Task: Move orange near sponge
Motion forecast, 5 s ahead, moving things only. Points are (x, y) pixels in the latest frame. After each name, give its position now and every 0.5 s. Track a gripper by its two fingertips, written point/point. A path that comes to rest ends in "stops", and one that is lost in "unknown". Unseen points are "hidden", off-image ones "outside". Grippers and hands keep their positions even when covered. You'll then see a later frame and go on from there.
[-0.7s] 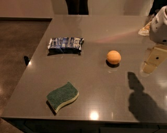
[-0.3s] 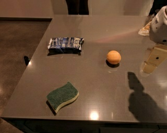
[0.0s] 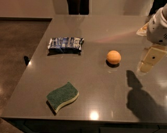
orange: (114, 57) (114, 57) (114, 57) (114, 57) (114, 57) (113, 58) (112, 60) (109, 63) (104, 69) (95, 79) (88, 83)
robot gripper: (140, 74)/(137, 33) (131, 73)/(130, 37) (125, 72)/(124, 39) (119, 71)/(119, 41) (113, 70)/(114, 43) (111, 69)/(111, 47) (108, 68)/(108, 51) (106, 70)/(103, 56) (102, 79)/(97, 62) (92, 90)/(87, 72) (86, 95)/(81, 76)

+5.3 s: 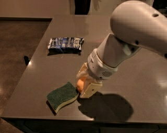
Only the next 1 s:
robot gripper: (82, 97)/(77, 78) (82, 98)/(77, 77) (83, 102)/(77, 72)

